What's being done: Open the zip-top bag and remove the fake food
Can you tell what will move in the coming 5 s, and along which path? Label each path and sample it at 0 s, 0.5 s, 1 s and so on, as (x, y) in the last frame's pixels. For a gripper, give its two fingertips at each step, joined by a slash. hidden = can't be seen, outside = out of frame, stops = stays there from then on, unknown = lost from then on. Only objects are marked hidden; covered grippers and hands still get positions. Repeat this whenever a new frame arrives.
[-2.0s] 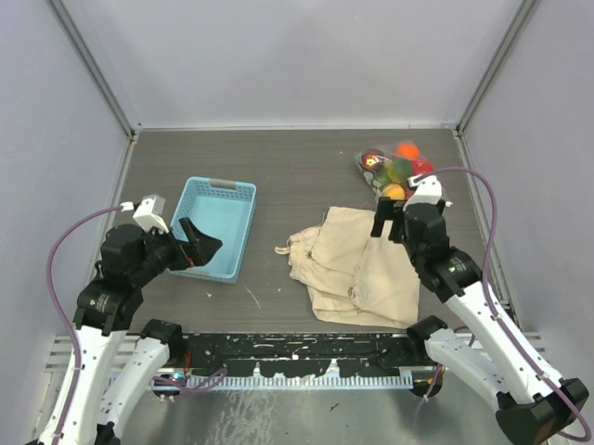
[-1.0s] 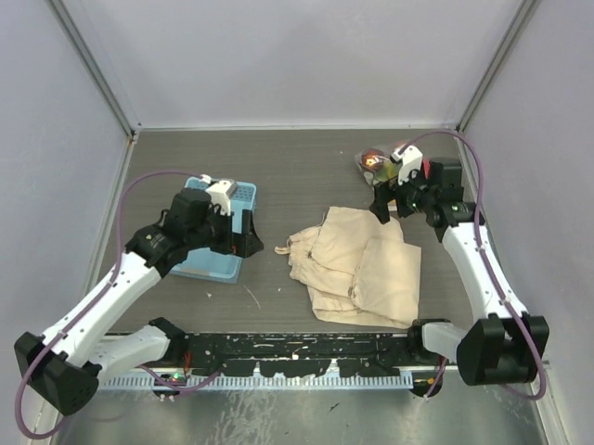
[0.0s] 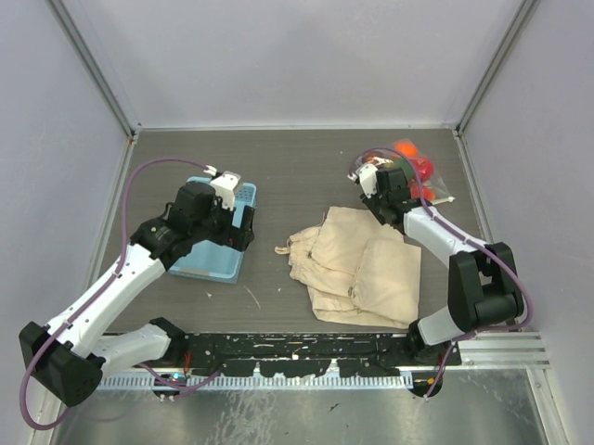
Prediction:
polka-dot zip-top bag of fake food: (405, 173) (406, 170) (396, 164) (379, 169) (360, 202) (348, 244) (350, 244) (348, 244) (325, 237) (321, 245) (317, 251)
robot's left gripper: (223, 224)/(254, 236) (223, 224)/(253, 236) (227, 225)/(255, 239) (236, 228)/(262, 246) (258, 217)/(281, 228) (309, 216)/(337, 231) (323, 232)/(352, 242) (336, 232)/(337, 232) (308, 223)/(308, 224) (308, 227)/(308, 228) (306, 232)/(306, 233)
robot's right gripper: (382, 213)/(390, 206) (394, 205)/(394, 205) (414, 136)/(414, 136) (392, 125)/(392, 125) (376, 154)/(376, 154) (353, 211)/(353, 211) (345, 213)/(345, 213) (346, 216)/(347, 205) (365, 214)/(372, 181) (349, 206)/(346, 177) (340, 211)/(339, 209)

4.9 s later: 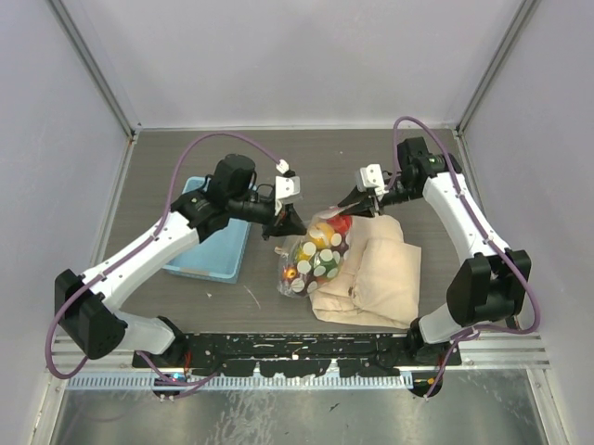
polka-dot zip-top bag of fake food: (316, 252) (326, 244) (338, 251) (339, 253) (339, 253) (338, 252) (338, 249) (337, 246) (337, 245) (347, 236) (368, 224)
robot's left gripper: (307, 231)/(307, 232) (283, 217)/(292, 239) (270, 213)/(289, 235) (298, 224)/(317, 256) (319, 236)/(327, 251) (317, 242)/(317, 243) (307, 245)/(308, 246) (304, 253)/(304, 254) (302, 254)/(302, 254) (285, 219)/(306, 250) (328, 197)/(350, 231)
robot's right gripper: (340, 212)/(338, 206) (351, 209)/(351, 209) (353, 223)/(353, 223) (334, 236)/(334, 236) (339, 236)/(339, 236) (367, 224)/(371, 204) (384, 217)/(390, 190) (361, 230)/(361, 199) (359, 215)/(359, 211) (364, 201)/(364, 201) (370, 197)/(370, 197)

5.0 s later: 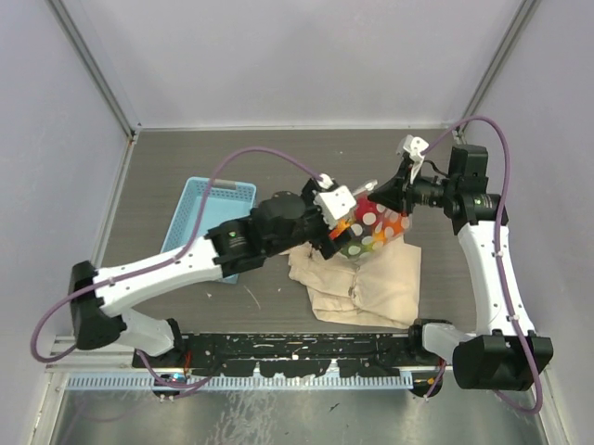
polka-dot zip-top bag of fake food: (370, 223) (367, 229) (360, 231) (351, 229) (343, 226) (343, 227) (343, 227) (343, 232) stops
robot's left gripper: (331, 200)/(352, 233) (336, 194)/(354, 219) (354, 197)/(354, 198) (341, 192)/(341, 193) (346, 196)/(346, 197) (346, 196)/(346, 197) (346, 197)/(346, 197) (331, 190)/(340, 221) (343, 190)/(353, 209) (358, 193)/(362, 201) (364, 200)/(365, 203)
robot's right gripper: (369, 195)/(369, 195) (367, 197)/(367, 197) (364, 206)/(368, 198) (364, 211)/(372, 178) (353, 207)/(355, 177) (348, 204)/(350, 185) (345, 202)/(345, 200) (345, 209)/(345, 209) (346, 215)/(346, 215) stops

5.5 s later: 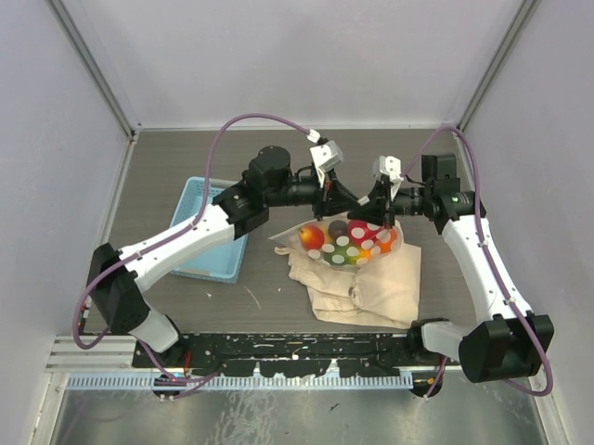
robot's left gripper: (359, 203)/(360, 204) (354, 203)/(354, 204) (350, 202)/(350, 203) (343, 203)/(343, 204) (338, 205)/(338, 206) (332, 206)/(333, 208) (327, 208)/(327, 209) (321, 211)/(321, 212) (314, 215)/(315, 216) (305, 217)/(306, 218) (302, 221)/(302, 222)
robot's right gripper: (348, 214)/(348, 214) (351, 212)/(351, 212) (354, 210)/(354, 210) (357, 208)/(357, 208) (359, 207)/(359, 207) (361, 206)/(361, 206) stops

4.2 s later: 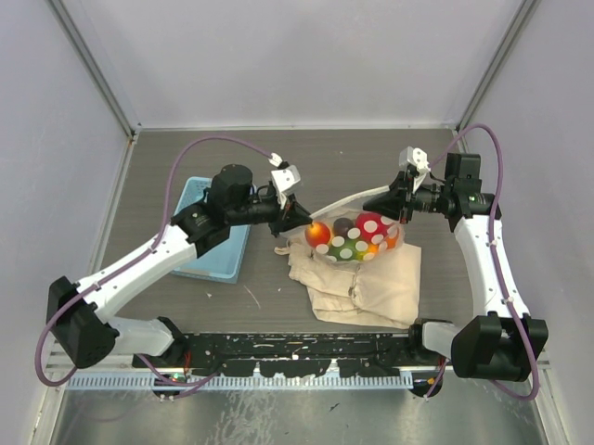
robot's left gripper: (310, 217)/(311, 218) (303, 219)/(304, 220) (299, 221)/(299, 222) (293, 223)/(294, 224) (286, 226)/(286, 227) (283, 228)/(284, 229) (270, 205)/(290, 231) (307, 185)/(318, 196) (321, 200)/(327, 207) stops

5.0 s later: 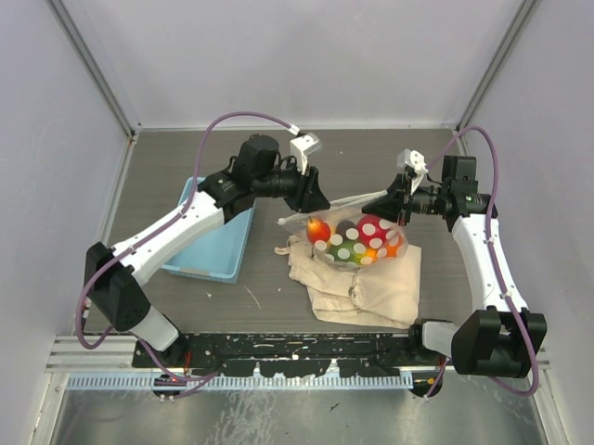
polka-dot zip-top bag of fake food: (350, 231) (350, 231) (351, 231) (372, 196) (346, 208) (323, 219) (324, 219) (322, 216) (321, 211) (319, 220) (318, 221)
robot's left gripper: (324, 199)/(330, 204) (326, 201)/(331, 206) (334, 206)/(334, 206) (358, 204)/(358, 205) (321, 243)/(321, 243) (322, 243)/(322, 243) (323, 245)/(323, 245) (319, 246)/(319, 246) (295, 237)/(296, 237) (275, 239)/(285, 239) (319, 249)/(346, 265)
robot's right gripper: (362, 208)/(362, 208) (362, 208)/(362, 208) (363, 208)/(363, 208) (358, 165)/(358, 165) (342, 207)/(351, 185) (329, 229)/(336, 205) (321, 228)/(330, 209) (325, 213)/(325, 213) (337, 184)/(337, 184) (324, 208)/(324, 208) (319, 210)/(319, 210)

